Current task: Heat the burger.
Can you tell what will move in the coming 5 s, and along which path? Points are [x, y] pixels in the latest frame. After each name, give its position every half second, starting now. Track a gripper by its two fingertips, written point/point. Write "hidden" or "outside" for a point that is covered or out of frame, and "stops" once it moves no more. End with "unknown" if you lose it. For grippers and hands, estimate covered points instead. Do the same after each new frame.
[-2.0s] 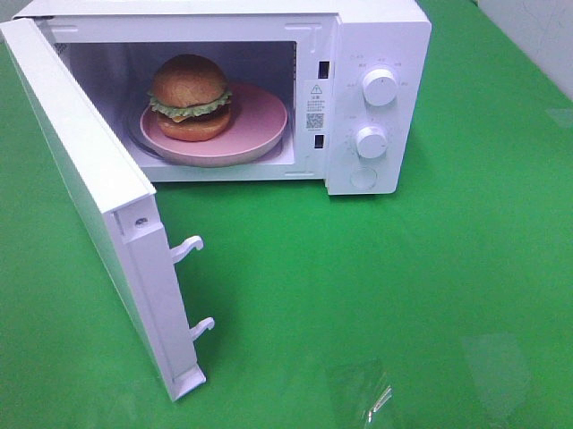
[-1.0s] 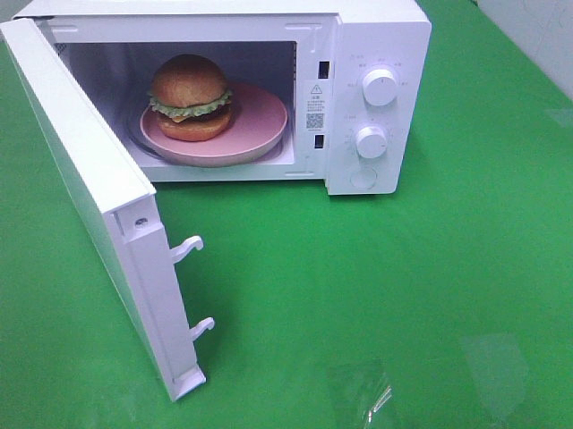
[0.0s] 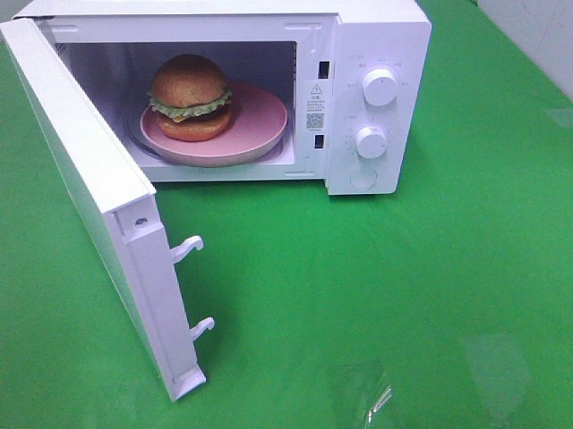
white microwave door: [98, 192] [98, 192] [98, 192] [98, 192] [98, 192] [98, 192] [98, 192] [98, 192] [98, 192] [118, 183] [159, 154]
left gripper: outside outside outside outside outside outside outside outside outside [63, 124]/[67, 131] [83, 121]/[88, 129]

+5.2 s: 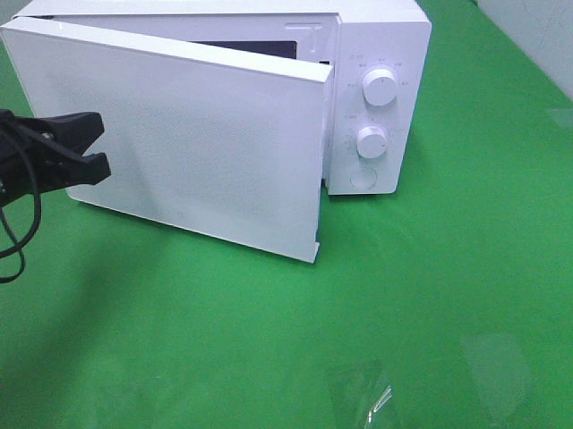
white microwave door: [177, 139] [179, 126] [180, 114] [182, 109] stops
left gripper: [97, 119]/[101, 127] [162, 105]/[167, 111] [227, 90]/[233, 94] [278, 81]/[285, 85] [294, 88]/[300, 91] [324, 129]/[337, 135] [274, 158]/[287, 165] [151, 130]/[164, 136] outside outside outside

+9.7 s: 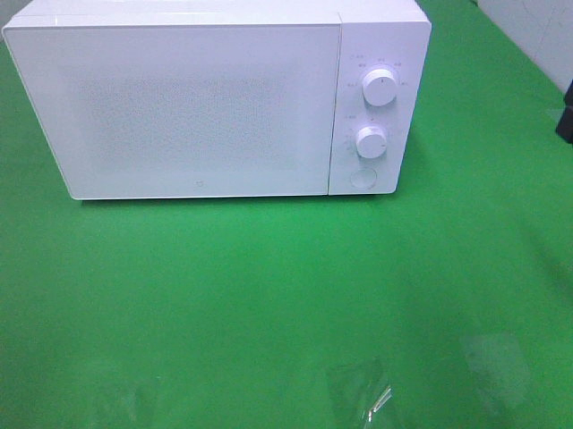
right gripper: outside [488, 118]/[564, 121] [405, 122]/[479, 123] [371, 126]/[439, 128] [353, 130]/[415, 131] [346, 134]/[405, 134] [340, 137]/[398, 137] [347, 143]/[396, 143] [355, 141]/[385, 143] [360, 136]/[379, 149] [366, 131]/[372, 154]

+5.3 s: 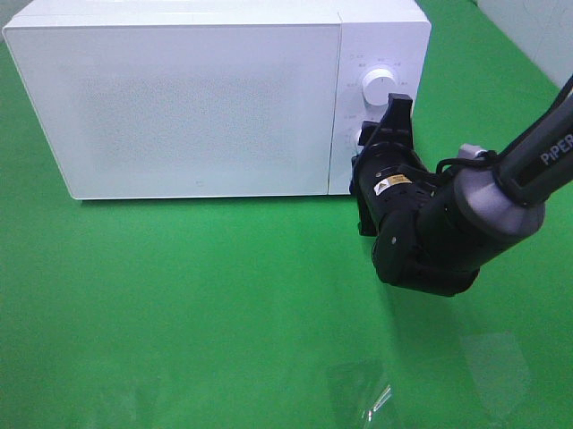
right gripper: [369, 128]/[368, 157] [374, 128]/[373, 163] [368, 132]/[378, 160] [369, 118]/[389, 132] [383, 117]/[403, 118] [455, 139]/[475, 134] [519, 155]/[540, 147] outside outside outside outside

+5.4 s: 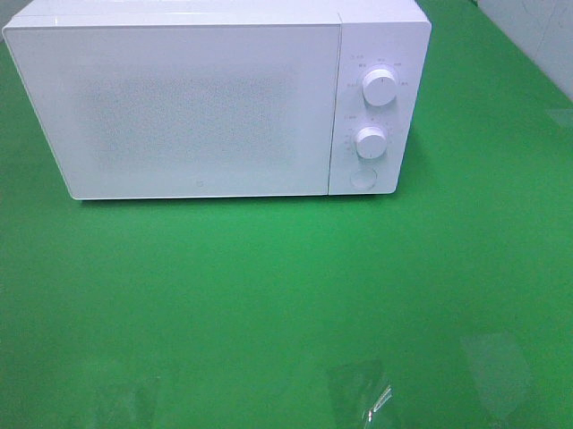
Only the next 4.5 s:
right gripper: outside outside outside [538, 59]/[552, 61] [442, 105]/[454, 108] [421, 131]/[429, 136] [399, 157]/[405, 164] [381, 179]/[383, 188] [373, 189]/[375, 198] [368, 196]/[370, 204]

